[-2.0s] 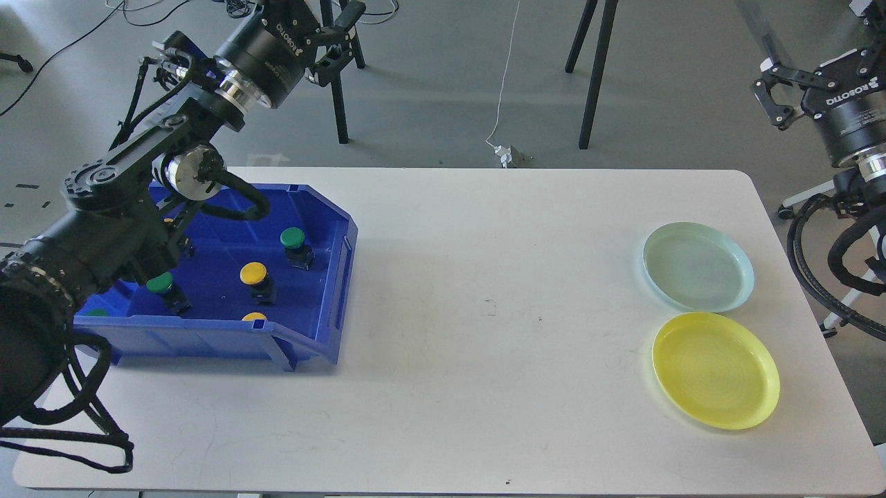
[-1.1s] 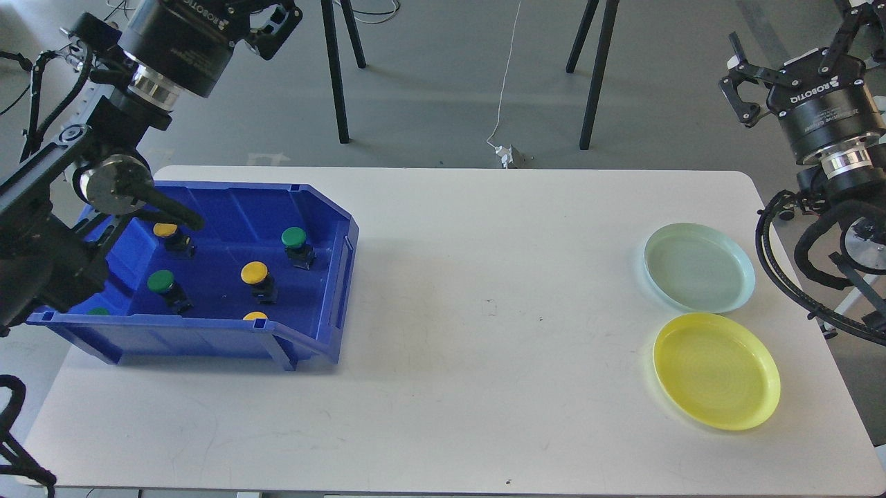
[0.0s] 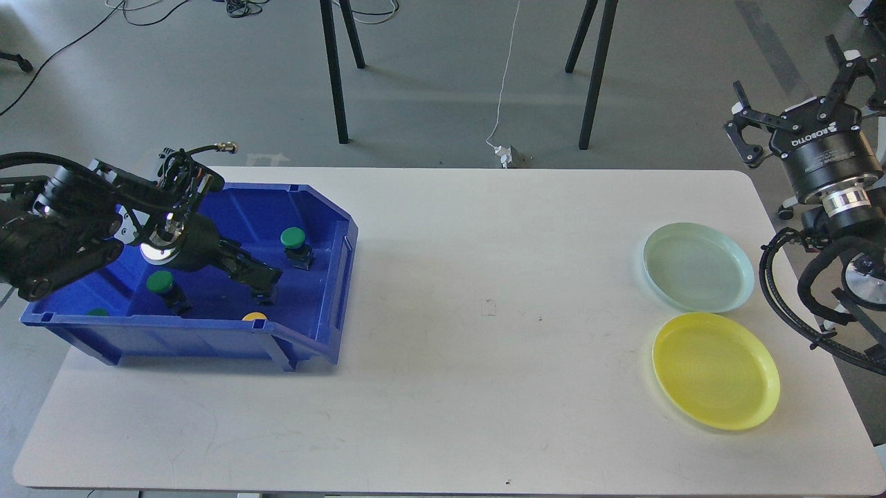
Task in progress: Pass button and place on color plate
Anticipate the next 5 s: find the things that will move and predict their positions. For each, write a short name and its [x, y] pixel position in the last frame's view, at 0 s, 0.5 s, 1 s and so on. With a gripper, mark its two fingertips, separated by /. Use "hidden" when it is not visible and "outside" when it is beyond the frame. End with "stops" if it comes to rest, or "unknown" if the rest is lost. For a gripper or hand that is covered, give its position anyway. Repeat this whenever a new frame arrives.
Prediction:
yellow push button: [257, 282] [257, 282] [259, 282] [261, 283] [247, 236] [298, 173] [448, 163] [509, 159] [508, 159] [511, 157] [595, 173]
robot's left gripper: [268, 275]/[228, 251] [265, 279]/[227, 258] [265, 283]/[237, 267] [258, 277]/[251, 273] [234, 255]/[229, 252] [292, 144]/[288, 144] [479, 155]/[477, 158] [484, 153]/[481, 156] [483, 152]/[481, 155] [484, 149]/[478, 159] [452, 121]/[436, 149]
robot's right gripper: [827, 39]/[742, 80] [826, 46]/[741, 86] [824, 55]/[741, 95] [826, 63]/[744, 102] [832, 67]/[749, 107] [849, 96]/[766, 130] [705, 99]/[654, 158] [566, 124]/[525, 182] [525, 132]/[506, 160] [511, 149]/[510, 149] [569, 139]/[569, 140]

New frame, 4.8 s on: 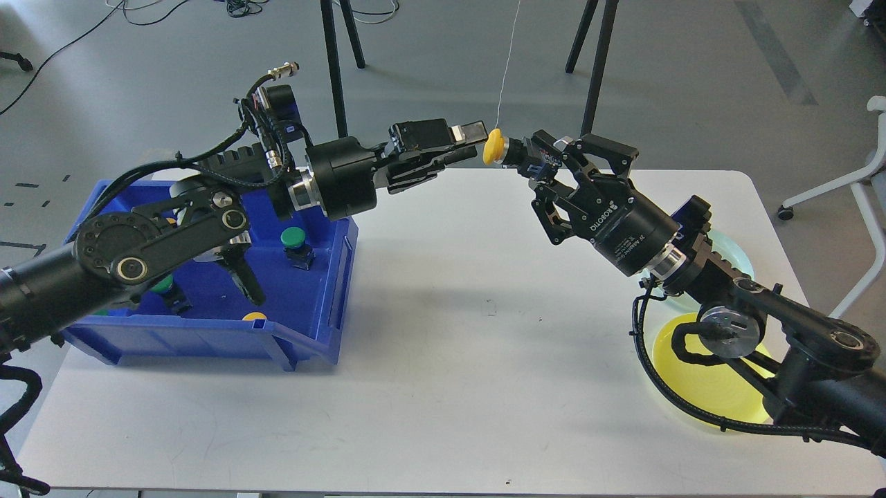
yellow push button: [521, 154] [719, 206] [822, 293] [836, 339] [800, 347] [727, 385] [709, 397] stops
green push button: [168, 290] [168, 290] [168, 290] [168, 290] [168, 290] [168, 290] [170, 280] [255, 168] [403, 123] [483, 151] [482, 160]
robot's left gripper: [477, 137]/[462, 162] [328, 131]/[305, 149] [171, 248]/[126, 232] [164, 275]/[118, 260] [169, 291]/[129, 279] [172, 290]/[146, 283] [153, 284]/[150, 284] [192, 163]/[189, 164] [411, 103]/[410, 105] [459, 157]/[458, 159] [459, 154]/[458, 156]
robot's right gripper: [525, 146]/[525, 146] [731, 165]/[731, 165] [856, 296]/[856, 296] [861, 334]/[861, 334] [817, 320]/[826, 344] [794, 294]/[800, 333] [836, 128]/[813, 174] [811, 64]/[755, 119] [666, 78]/[611, 136] [547, 121]/[505, 181] [481, 146]/[468, 169]

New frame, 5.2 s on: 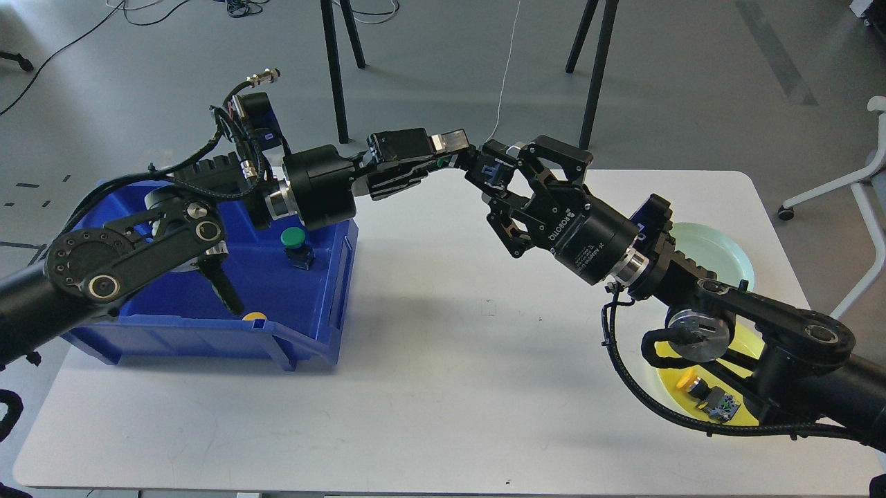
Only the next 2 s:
green push button: [480, 162] [508, 152] [642, 122] [740, 258] [710, 271]
robot's left gripper: [458, 154]/[457, 156] [457, 144]/[446, 163] [442, 122]/[433, 154] stops
robot's right gripper: [477, 156]/[476, 158] [504, 147]/[504, 147] [656, 118]/[656, 118] [748, 250]/[751, 257] [740, 230]/[756, 269]

